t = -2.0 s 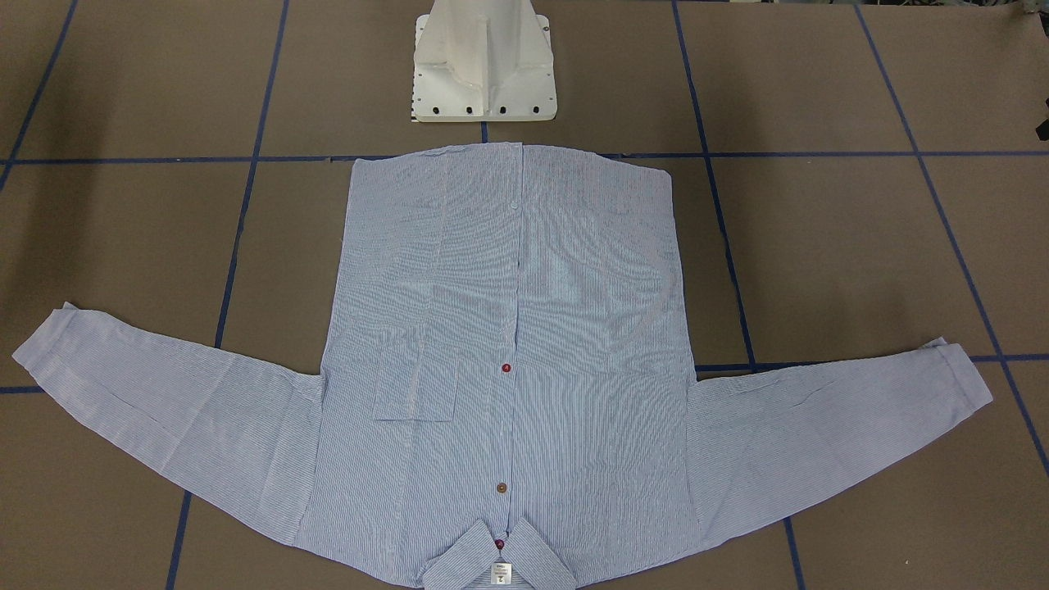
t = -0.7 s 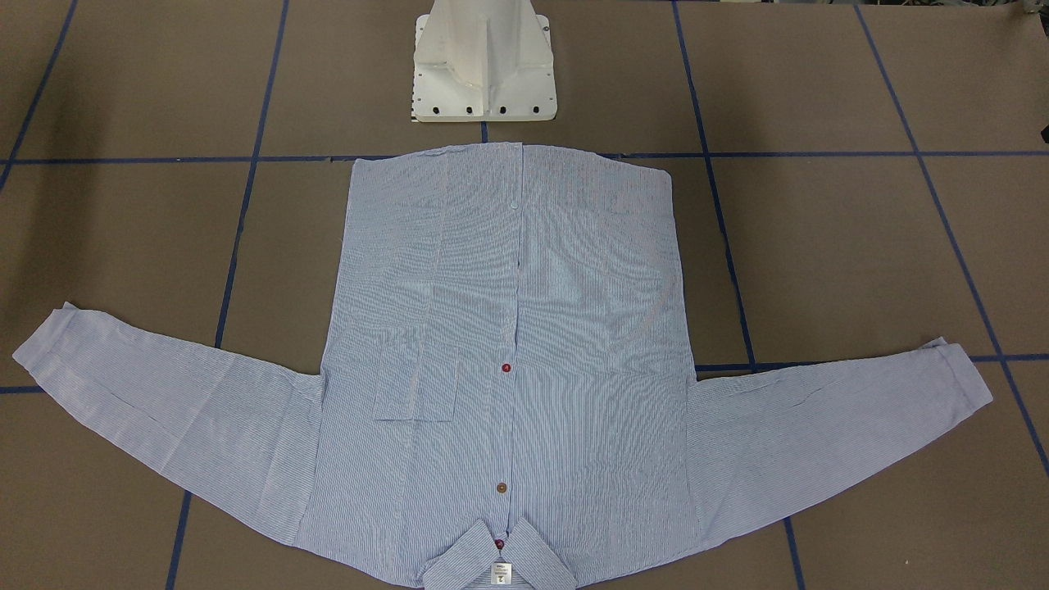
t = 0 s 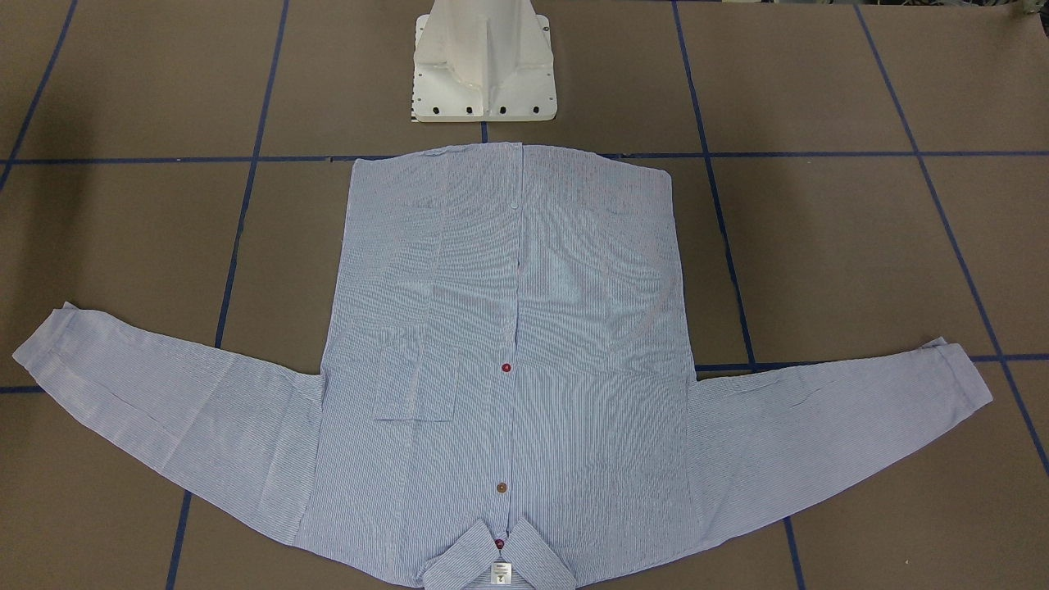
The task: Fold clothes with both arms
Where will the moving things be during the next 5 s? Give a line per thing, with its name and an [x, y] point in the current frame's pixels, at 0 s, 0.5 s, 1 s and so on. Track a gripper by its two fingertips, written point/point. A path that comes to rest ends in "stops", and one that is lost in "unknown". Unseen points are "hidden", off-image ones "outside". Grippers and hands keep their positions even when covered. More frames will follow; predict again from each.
light blue striped shirt: [505, 390] [505, 390] [505, 390] [505, 390] [505, 390] [505, 390] [505, 390] [505, 390] [506, 390] [518, 391] [532, 391]
robot's right gripper: outside outside [57, 303]/outside [63, 312]/[30, 311] [64, 311]/[35, 309] [71, 311]/[42, 309] [73, 313]/[47, 311] [66, 314]/[61, 313] [81, 312]/[79, 312] [150, 327]/[149, 327] [324, 337]/[323, 337]

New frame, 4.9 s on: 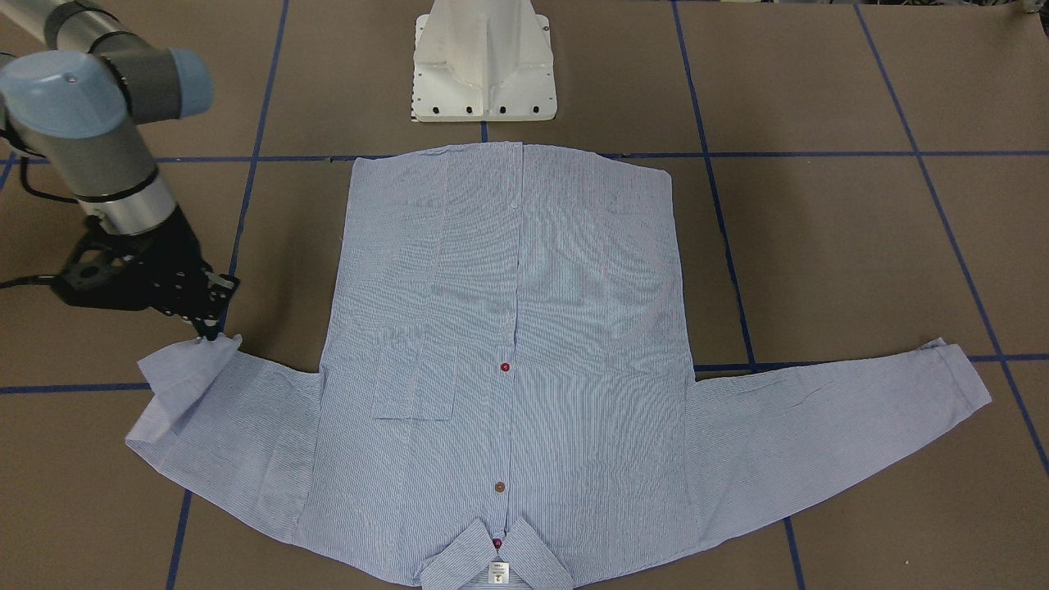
light blue striped shirt: [528, 392] [550, 389] [558, 386] stops
robot's left gripper: outside outside outside outside outside outside outside/[1026, 281] [1025, 339]/[967, 324] [993, 356]/[940, 343] [973, 356]/[929, 345] [968, 355]/[930, 346]
robot's right gripper: [289, 336]/[287, 336] [455, 364]/[453, 364] [568, 382]/[566, 381] [642, 357]/[626, 354] [696, 350]/[631, 338] [596, 381]/[520, 368] [381, 389]/[298, 389] [177, 338]/[87, 351] [150, 327]/[59, 342] stops

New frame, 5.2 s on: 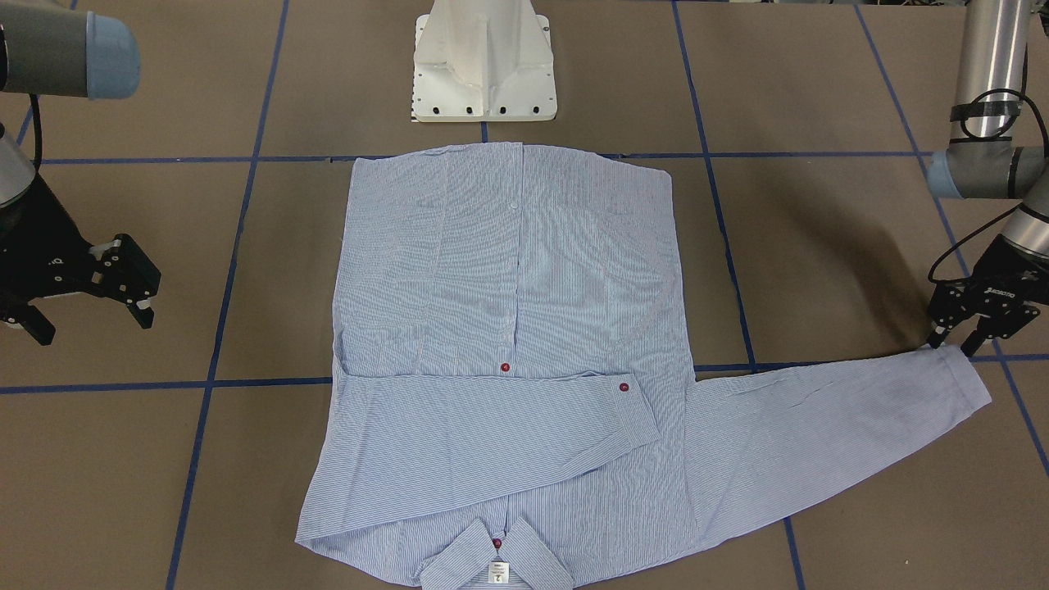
light blue striped shirt: [564, 383] [564, 383] [563, 383] [561, 383] [539, 379] [522, 375] [510, 371] stops
robot's left gripper: [966, 355]/[931, 347] [951, 354]/[942, 352] [931, 349]/[930, 348] [885, 343]/[884, 343] [702, 335]/[701, 335] [471, 345]/[470, 345] [428, 366]/[427, 366] [411, 342]/[372, 337] [469, 325]/[405, 306] [567, 272]/[506, 245] [688, 224]/[630, 201]
robot's right gripper: [148, 323]/[56, 339] [148, 323]/[57, 338] [149, 321]/[57, 337] [148, 322]/[57, 337] [149, 322]/[57, 337] [149, 322]/[57, 337] [148, 322]/[57, 337] [150, 322]/[59, 337] [218, 299]/[136, 306] [321, 229]/[255, 228] [346, 159]/[289, 156]

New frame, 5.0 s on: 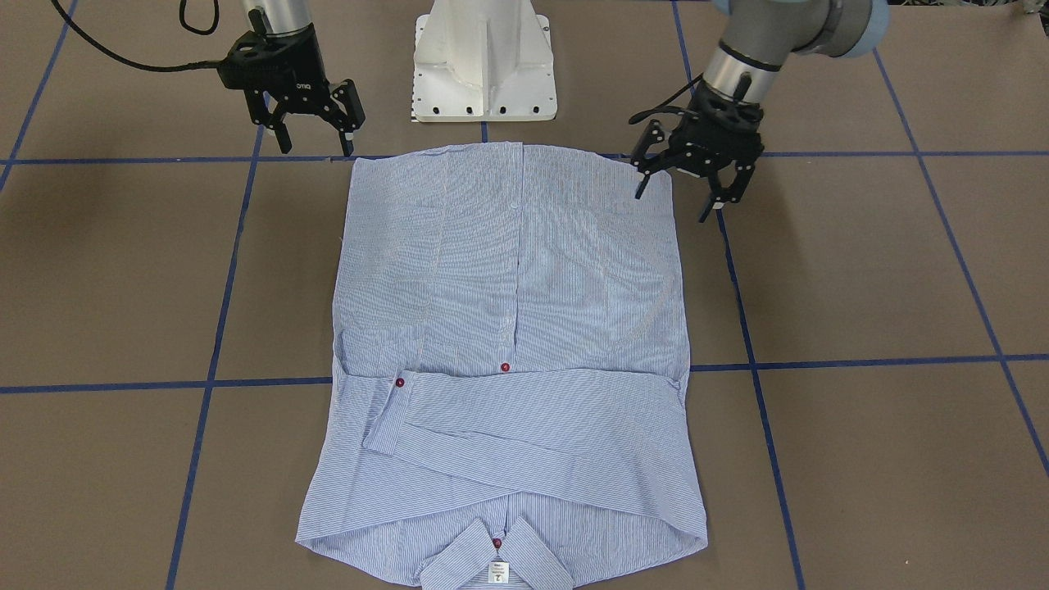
robot's left gripper: [697, 220]/[640, 198] [755, 191]/[704, 174] [703, 189]/[657, 178] [678, 197]/[648, 192] [672, 195]/[652, 191] [672, 192]/[653, 188] stops

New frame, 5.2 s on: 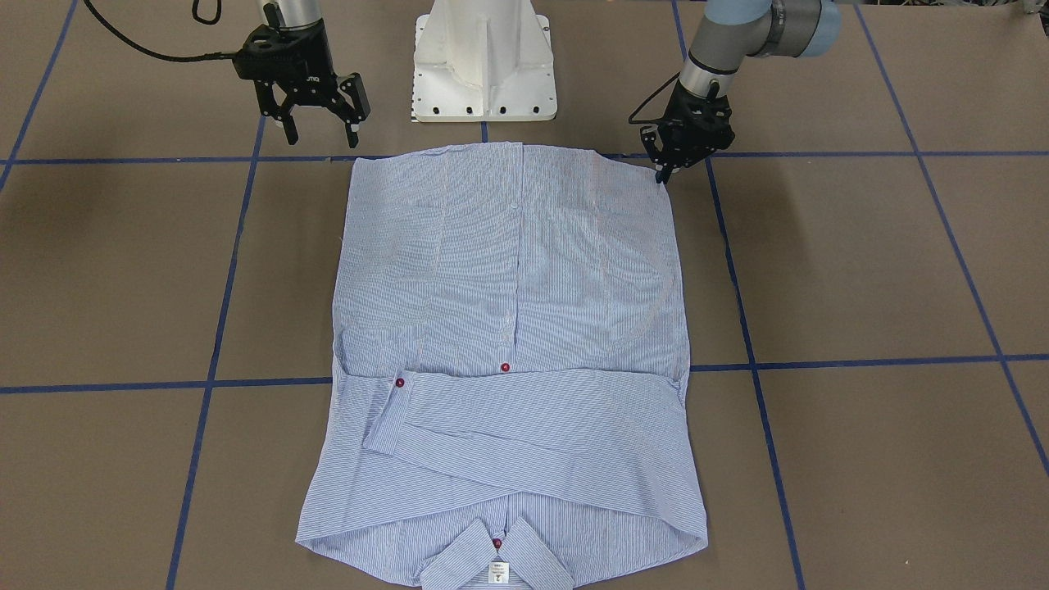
light blue striped shirt: [508, 370] [508, 370] [508, 369] [508, 368] [507, 366] [506, 365] [506, 365] [505, 365] [506, 348] [508, 308] [514, 308]
robot's left gripper: [663, 184]/[655, 183] [656, 183]/[656, 183] [651, 177]/[651, 177] [645, 170]/[645, 170] [644, 169]/[644, 169] [646, 168]/[645, 168] [646, 168]/[646, 168] [646, 168]/[646, 168] [644, 165]/[643, 165] [631, 93]/[631, 93] outside
robot's right gripper: [352, 148]/[297, 145] [353, 150]/[299, 145] [360, 154]/[323, 147] [368, 161]/[343, 156] [363, 163]/[341, 159] [359, 167]/[340, 163] [359, 169]/[342, 165] [353, 168]/[353, 168] [356, 164]/[356, 163] [350, 105]/[349, 105] [327, 34]/[326, 34]

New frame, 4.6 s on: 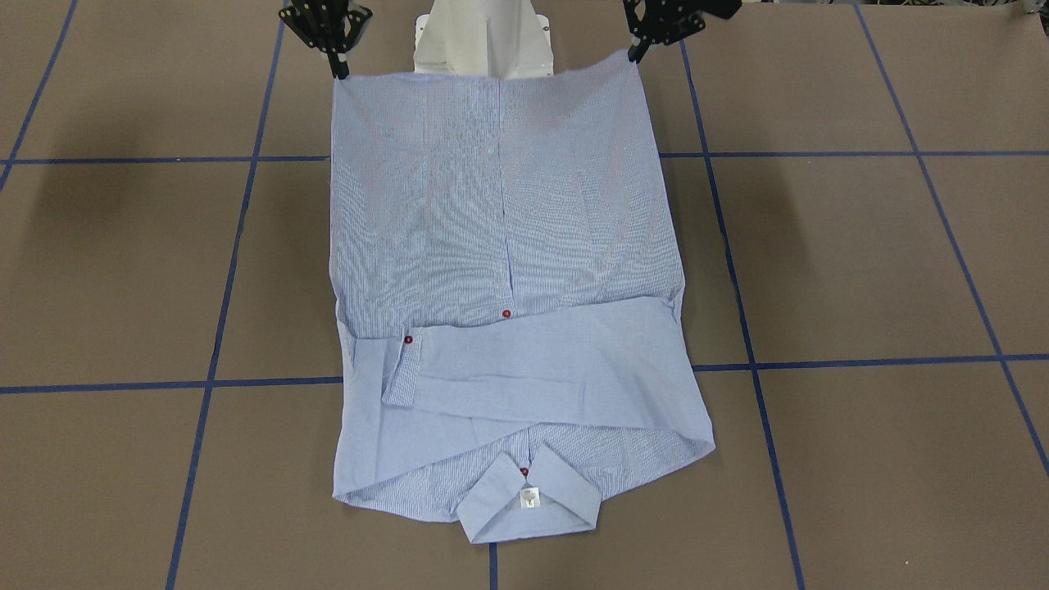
light blue striped shirt: [508, 298] [515, 311] [522, 324] [528, 335] [529, 340] [528, 342] [525, 343] stops
robot's left gripper: [632, 60]/[632, 60] [652, 10]/[651, 10] [652, 158]/[651, 158] [719, 242]/[718, 242] [715, 347]/[715, 347] [699, 391]/[699, 391] [701, 399]/[700, 399] [727, 409]/[707, 403] [788, 404]/[723, 375] [779, 346]/[722, 318] [732, 283]/[683, 258]
robot's right gripper: [343, 79]/[342, 79] [323, 41]/[323, 41] [329, 156]/[328, 156] [328, 253]/[328, 253] [349, 319]/[348, 319] [358, 384]/[358, 384] [342, 405]/[342, 405] [343, 406]/[336, 406] [372, 396]/[312, 391] stops

